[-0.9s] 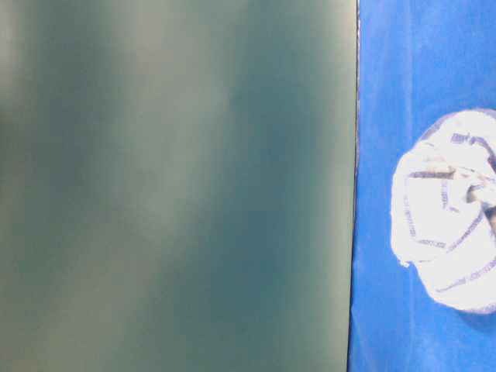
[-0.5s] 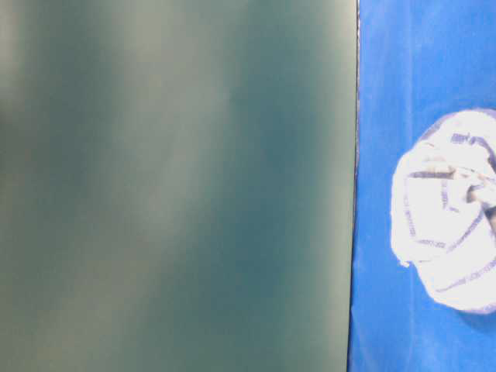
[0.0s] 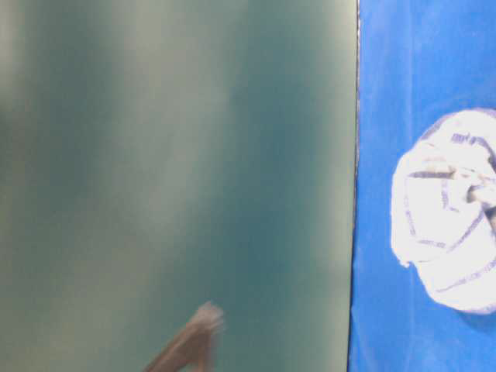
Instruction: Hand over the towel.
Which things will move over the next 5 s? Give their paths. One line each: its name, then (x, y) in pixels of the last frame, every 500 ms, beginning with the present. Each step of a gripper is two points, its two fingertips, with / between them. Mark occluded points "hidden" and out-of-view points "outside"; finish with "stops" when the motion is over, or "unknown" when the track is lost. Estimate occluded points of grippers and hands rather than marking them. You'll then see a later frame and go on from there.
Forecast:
white towel with blue stripes: (451, 211) (451, 211) (450, 204) (386, 202) (202, 221) (167, 240) (170, 231) (159, 244) (160, 255) (159, 239) (158, 151)
left gripper: (217, 312)/(209, 306) (457, 243)/(426, 248) (489, 253)/(472, 256) (368, 250)/(359, 250) (118, 264)/(112, 260) (69, 289)/(63, 285) (70, 277)/(64, 273) (64, 252)/(57, 248) (60, 249)/(53, 246) (56, 253)/(43, 254) (57, 275)/(17, 294)
right gripper: outside outside outside outside outside outside (112, 91)/(82, 71) (141, 265)/(154, 238) (148, 279)/(153, 253) (146, 253)/(149, 241) (140, 164)/(145, 159)

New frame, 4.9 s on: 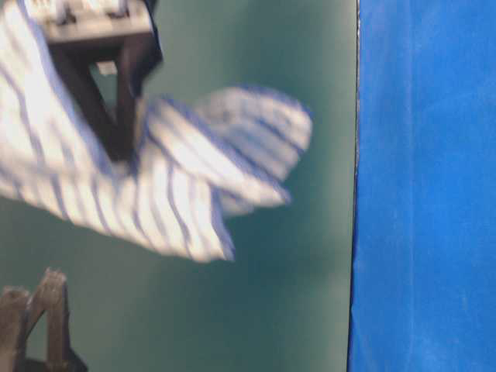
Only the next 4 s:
white towel with blue stripes: (143, 151) (220, 153) (296, 154) (395, 168) (448, 181) (460, 187) (457, 189) stops
left gripper: (56, 271)/(15, 289) (61, 290)/(22, 313) (66, 310)/(29, 337) (68, 316)/(31, 345) (68, 316)/(31, 345) (68, 315)/(31, 344) (69, 315)/(32, 343) (70, 315)/(33, 343) outside
right gripper: (122, 164)/(129, 159) (214, 161)/(215, 158) (306, 158)/(302, 157) (425, 164)/(418, 166) (459, 168)/(449, 171) (383, 156)/(373, 159) (157, 110)/(157, 102) (110, 73)/(88, 60) outside

